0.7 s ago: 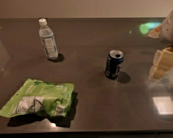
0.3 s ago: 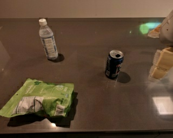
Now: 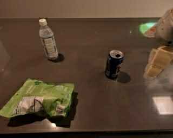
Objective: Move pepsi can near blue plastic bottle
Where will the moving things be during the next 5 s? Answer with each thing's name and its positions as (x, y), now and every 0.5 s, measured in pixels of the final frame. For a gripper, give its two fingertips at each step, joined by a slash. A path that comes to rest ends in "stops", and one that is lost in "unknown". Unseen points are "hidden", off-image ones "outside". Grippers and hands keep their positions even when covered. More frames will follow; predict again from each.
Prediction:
dark blue pepsi can: (114, 64) (114, 64) (114, 64) (114, 64) (114, 64) (113, 63) (111, 61) (101, 55) (92, 49) (82, 47) (74, 47)
robot gripper: (147, 78)/(144, 35) (138, 75)/(136, 36) (130, 74)/(128, 39) (123, 74)/(122, 42) (116, 73)/(115, 46) (114, 68)/(112, 48) (111, 63)/(110, 50) (101, 57)/(100, 45) (91, 50)/(91, 39) (81, 49)/(81, 38) (73, 48)/(74, 37)

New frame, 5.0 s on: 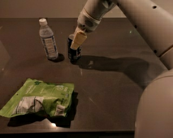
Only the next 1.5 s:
dark blue pepsi can: (74, 47) (71, 48) (70, 49) (69, 49)
robot gripper: (73, 48)/(74, 37) (70, 49)/(70, 38) (68, 50)/(69, 39) (68, 50)/(68, 39)

